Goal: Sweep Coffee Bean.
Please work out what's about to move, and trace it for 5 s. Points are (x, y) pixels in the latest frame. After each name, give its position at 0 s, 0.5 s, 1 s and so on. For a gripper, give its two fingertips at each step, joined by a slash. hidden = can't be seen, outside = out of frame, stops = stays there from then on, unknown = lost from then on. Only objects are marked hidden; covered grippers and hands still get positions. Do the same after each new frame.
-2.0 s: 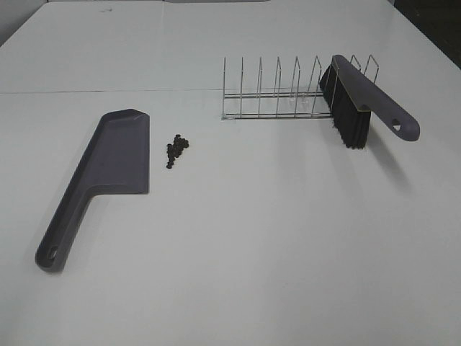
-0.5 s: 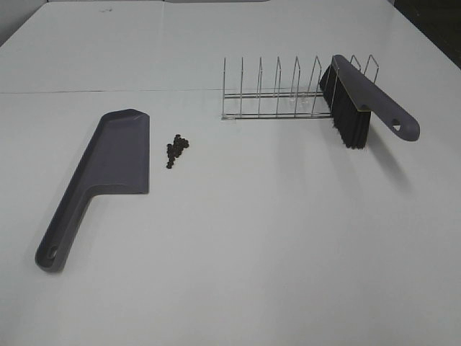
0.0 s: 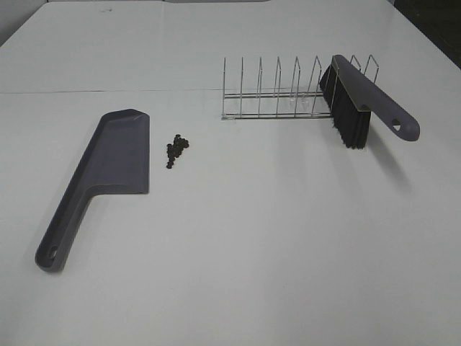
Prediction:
left gripper: outside outside outside outside outside outside outside outside (20, 197)/(68, 194) (34, 204)/(74, 203) (48, 211)/(80, 212)

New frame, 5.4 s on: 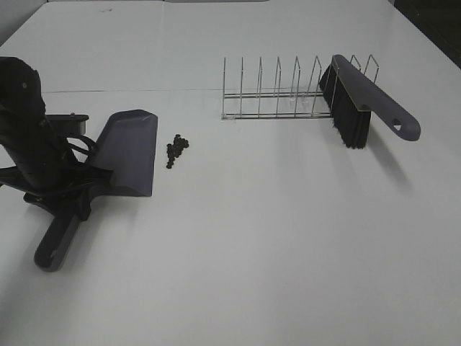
dark grey dustpan: (106, 179) (101, 158) (100, 147) (102, 144) (103, 145) (103, 146) (103, 147) (103, 148) (102, 151) (102, 153) (102, 155)
grey hand brush with black bristles: (362, 103) (362, 103) (362, 103) (362, 103) (362, 103) (362, 103) (362, 103) (364, 99) (374, 76) (383, 54) (394, 48)
left gripper: (60, 217)/(85, 220) (56, 197)/(81, 200) (53, 186)/(79, 189) (55, 184)/(81, 187) (54, 184)/(81, 187) (54, 184)/(80, 188) (54, 184)/(80, 188) (53, 185)/(80, 188) stops
right gripper: outside outside outside outside (376, 27)/(430, 32) (366, 48)/(412, 51) (354, 73)/(391, 72) (346, 87)/(376, 84) (356, 61)/(383, 55) (366, 35)/(389, 27) (375, 28)/(398, 17)

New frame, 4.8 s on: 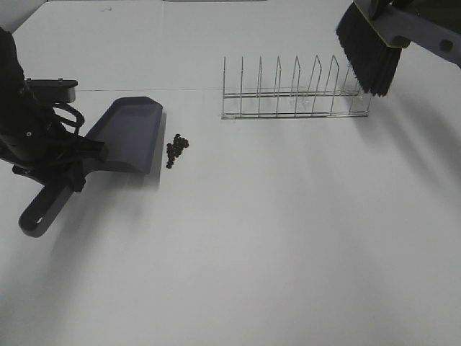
dark grey dustpan: (102, 154) (102, 156) (101, 160) (106, 172) (112, 183) stops
grey hand brush with black bristles: (389, 40) (393, 31) (396, 36) (370, 87) (321, 141) (268, 172) (219, 179) (196, 167) (220, 124) (239, 105) (247, 110)
dark coffee beans: (176, 149) (176, 149) (176, 149) (176, 149) (176, 149) (176, 149) (160, 149) (139, 161) (132, 169) stops
left gripper: (50, 187)/(79, 192) (50, 187)/(78, 192) (49, 190)/(77, 196) (57, 206)/(84, 211) (65, 220)/(90, 224) stops
right gripper: (372, 19)/(393, 10) outside (387, 16)/(413, 2) (348, 58)/(374, 48) (289, 113)/(314, 105) (240, 143)/(263, 135) (187, 151)/(210, 144) (163, 141)/(186, 133) (186, 99)/(209, 90) (207, 81)/(229, 71) (217, 86)/(239, 77)

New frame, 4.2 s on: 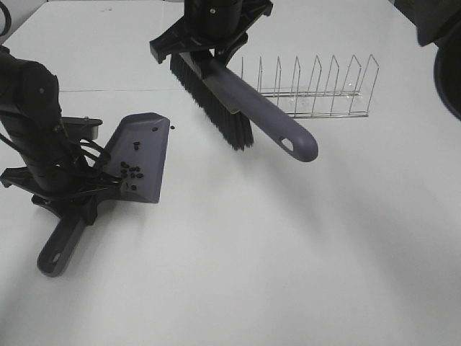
grey hand brush with black bristles: (235, 102) (242, 107) (250, 112) (255, 119) (222, 138) (202, 159) (199, 131) (237, 107) (239, 125) (261, 82) (347, 46)
right gripper: (200, 77)/(223, 67) (211, 83)/(233, 73) (221, 88)/(243, 80) (229, 95)/(251, 87) (197, 117)/(218, 109) (165, 137)/(186, 128) (169, 105)/(190, 97) (207, 83)/(229, 74) (211, 104)/(233, 94) (232, 59)/(255, 49) (320, 18)/(344, 9)

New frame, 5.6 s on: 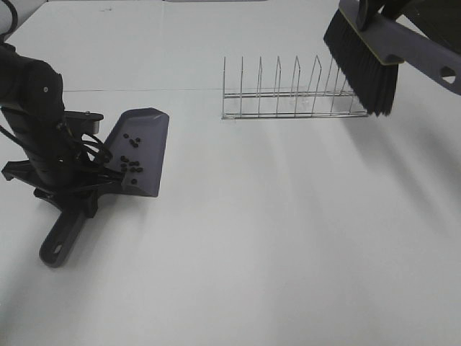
dark grey dustpan: (113, 176) (113, 176) (113, 176) (113, 176) (113, 176) (113, 176) (115, 173) (128, 171) (150, 175) stops
grey hand brush with black bristles: (388, 55) (389, 103) (382, 128) (377, 119) (371, 111) (360, 105) (354, 104) (350, 105) stops
dark coffee beans: (130, 162) (130, 162) (130, 162) (130, 162) (130, 162) (130, 162) (131, 160) (141, 158) (160, 163) stops
left gripper: (66, 213)/(91, 218) (66, 213)/(91, 218) (66, 213)/(91, 218) (66, 213)/(91, 218) (66, 213)/(91, 218) (66, 213)/(91, 218) (68, 211)/(94, 215) (82, 210)/(108, 214) (104, 214)/(135, 216) (89, 194)/(137, 195) (64, 152)/(116, 155)
right gripper: (361, 30)/(387, 19) (362, 78)/(387, 68) (359, 106)/(382, 97) (356, 97)/(378, 89) (354, 88)/(375, 82) (346, 81)/(370, 79) (344, 66)/(382, 66) (345, 49)/(398, 49) (349, 47)/(404, 47) (355, 48)/(412, 46) (363, 39)/(424, 37)

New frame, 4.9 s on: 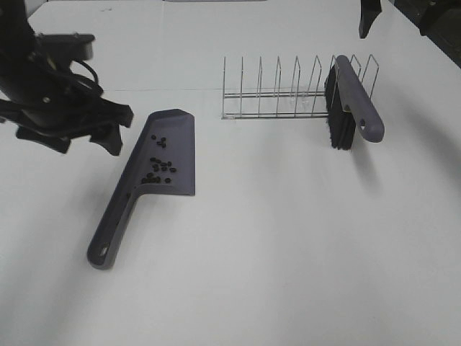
right gripper: (362, 38)/(422, 35) (368, 43)/(430, 42) (410, 80)/(453, 79) outside outside outside outside outside outside outside outside

